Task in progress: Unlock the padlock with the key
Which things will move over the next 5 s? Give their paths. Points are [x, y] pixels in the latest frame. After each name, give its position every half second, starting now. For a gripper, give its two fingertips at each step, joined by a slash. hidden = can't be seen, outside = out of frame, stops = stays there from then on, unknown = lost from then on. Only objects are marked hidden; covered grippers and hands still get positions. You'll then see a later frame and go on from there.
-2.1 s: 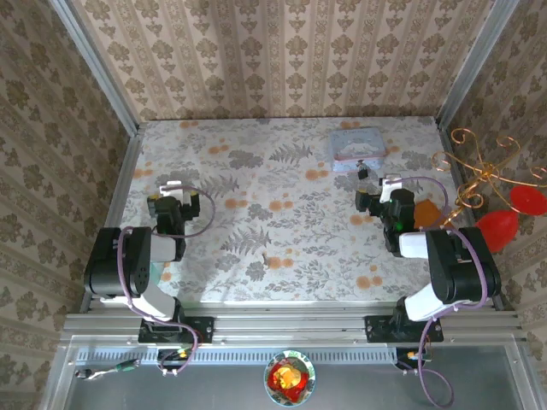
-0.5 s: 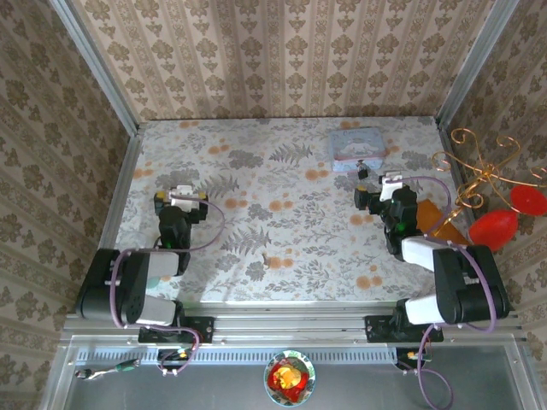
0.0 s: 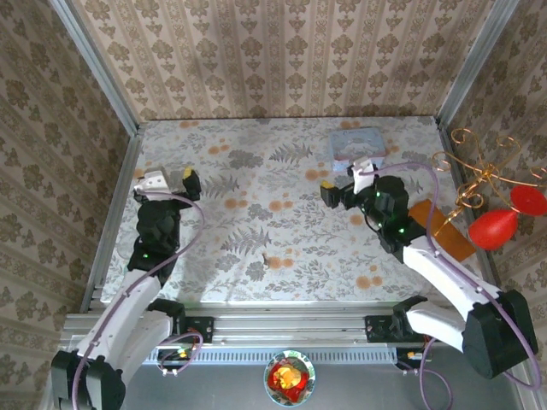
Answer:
robot's left gripper: [152, 177]/[186, 169] [183, 208]/[209, 202] [205, 228]/[232, 226] [195, 228]/[222, 227] [194, 229]/[222, 227] [194, 229]/[222, 227] [194, 229]/[222, 227] [194, 229]/[222, 227] [194, 229]/[222, 227] [194, 230]/[222, 228] [214, 227]/[235, 229]
robot's right gripper: [324, 181]/[353, 167] [298, 201]/[321, 197] [276, 237]/[299, 238] [264, 256]/[275, 257] [265, 260]/[274, 260] [264, 263]/[272, 264] [265, 264]/[272, 264] [260, 263]/[268, 263] [263, 263]/[269, 263] [273, 259]/[273, 259] [276, 243]/[276, 243]

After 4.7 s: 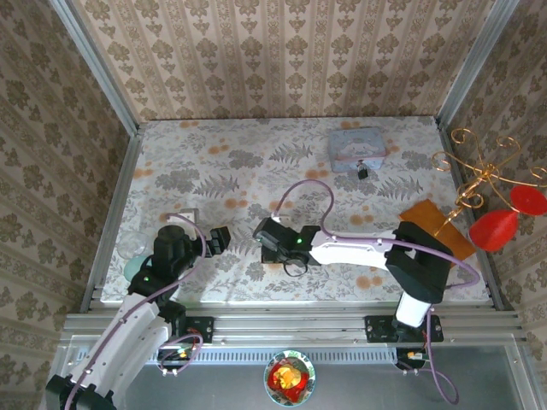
small silver key: hidden hidden hidden [251, 244] [250, 245] [250, 245] [245, 234] [247, 228] stops
robot's left gripper: [198, 229]/[225, 228] [227, 227]/[243, 229] [242, 231]/[252, 230] [244, 234]/[251, 232] [246, 235]/[250, 234] [249, 230]/[249, 230] [243, 223]/[243, 223] [243, 225]/[243, 225] [249, 221]/[249, 221] stops
robot's right gripper: [272, 250]/[272, 250] [269, 239]/[269, 239] [260, 236]/[261, 236] [255, 240]/[256, 241] [255, 243]/[255, 244] [254, 243]/[255, 244] [262, 232]/[273, 238] [262, 229]/[272, 232] [254, 228]/[259, 229] [251, 229]/[255, 229] [253, 225]/[257, 225]

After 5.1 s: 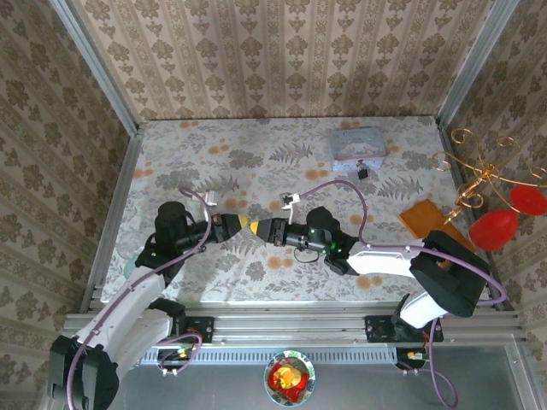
small silver key: [249, 225] [248, 227] [248, 227] [250, 227] [251, 227] [250, 224] [250, 224] [250, 223] [249, 221] [259, 219] [301, 209]
robot's left gripper: [247, 219]/[247, 219] [246, 219]/[247, 219] [246, 219]/[246, 219] [244, 218]/[247, 217] [245, 217]/[250, 216] [246, 218]/[251, 216] [251, 216]/[252, 216] [254, 213]/[254, 213] [254, 208]/[254, 208] [252, 214]/[255, 211] [256, 208]/[269, 203]
robot's right gripper: [252, 225]/[256, 225] [253, 228]/[253, 228] [252, 228]/[253, 228] [255, 227]/[256, 227] [255, 227]/[256, 227] [254, 222]/[255, 222] [251, 224]/[252, 224] [252, 223]/[256, 223] [251, 220]/[252, 220] [258, 223]/[258, 223] [307, 209]/[307, 209]

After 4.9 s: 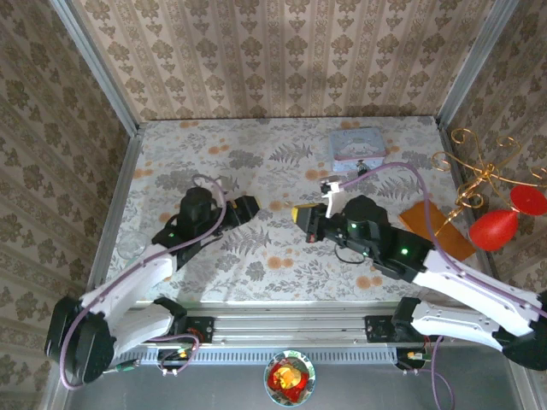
small silver key: [292, 207] [334, 217] [368, 225] [374, 227] [380, 229] [382, 230] [381, 233] [359, 231] [332, 235] [309, 237] [296, 238]
light blue tin box: [356, 149] [356, 149] [356, 149] [356, 149] [356, 149] [358, 149] [350, 154] [325, 170] [279, 187] [256, 207] [262, 212]
robot's left gripper: [248, 208]/[259, 203] [309, 192]/[324, 190] [342, 186]/[355, 185] [356, 176]/[369, 175] [358, 172]/[369, 170] [363, 170]/[365, 169] [351, 176]/[354, 175] [314, 191]/[317, 191] [267, 208]/[270, 208] [248, 229]/[250, 228] [264, 239]/[274, 238]
robot's right gripper: [294, 209]/[294, 209] [354, 217]/[354, 217] [371, 229]/[372, 229] [376, 233]/[377, 233] [384, 234]/[384, 234] [385, 235]/[386, 235] [383, 236]/[384, 235] [361, 235]/[362, 235] [334, 238]/[334, 238] [312, 240]/[313, 240] [300, 242]/[301, 242]

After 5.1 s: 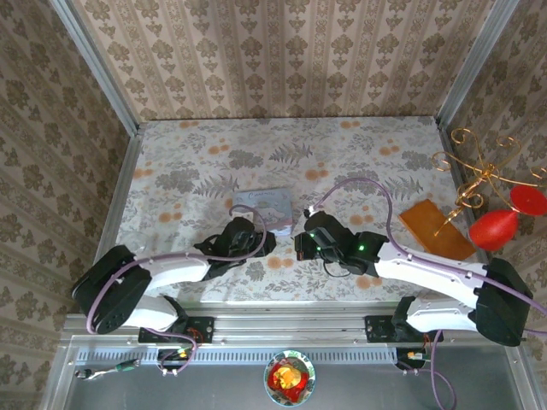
light blue tin box: [263, 213] [263, 211] [263, 209] [262, 208] [263, 208] [265, 206] [268, 204] [270, 200] stops
robot's left gripper: [261, 239]/[273, 238] [249, 235]/[264, 233] [255, 237]/[269, 236] [261, 237]/[275, 236] [270, 235]/[273, 235] [273, 233]/[276, 232] [276, 231]/[278, 230] [279, 227]/[281, 225] stops
robot's right gripper: [297, 242]/[298, 242] [282, 241]/[283, 241] [287, 228]/[288, 228] [289, 229]/[290, 229] [293, 238]/[293, 238] [298, 242]/[299, 242] [293, 245]/[293, 245] [293, 242]/[293, 243] [290, 236]/[290, 236] stops

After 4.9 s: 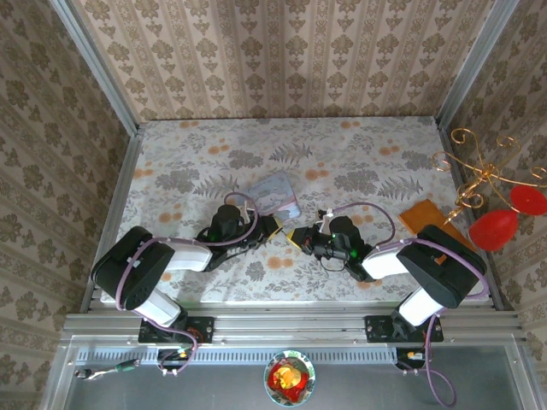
small silver key: [284, 233] [284, 233] [282, 233] [282, 234] [282, 234] [281, 233] [280, 232] [282, 230] [280, 227] [278, 225] [277, 224]
small black padlock: [279, 223] [278, 223] [277, 222] [277, 222] [277, 222] [276, 222] [275, 221] [275, 220] [274, 218] [272, 215] [272, 213]
robot's left gripper: [280, 227]/[281, 225] [279, 227]/[281, 225] [279, 226]/[281, 224] [279, 225]/[280, 223] [278, 226]/[280, 224] [278, 226]/[279, 224] [277, 225]/[278, 223] [277, 223]/[278, 221] [276, 222]/[277, 220] [274, 219]/[275, 217] [275, 216]/[276, 214]
robot's right gripper: [289, 235]/[289, 236] [288, 236]/[289, 236] [286, 238]/[287, 238] [286, 236]/[286, 236] [286, 236]/[286, 237] [285, 236]/[285, 237] [287, 233]/[287, 233] [286, 231]/[286, 231] [284, 229]/[284, 230] [282, 226]/[282, 227] [280, 225]/[280, 225]

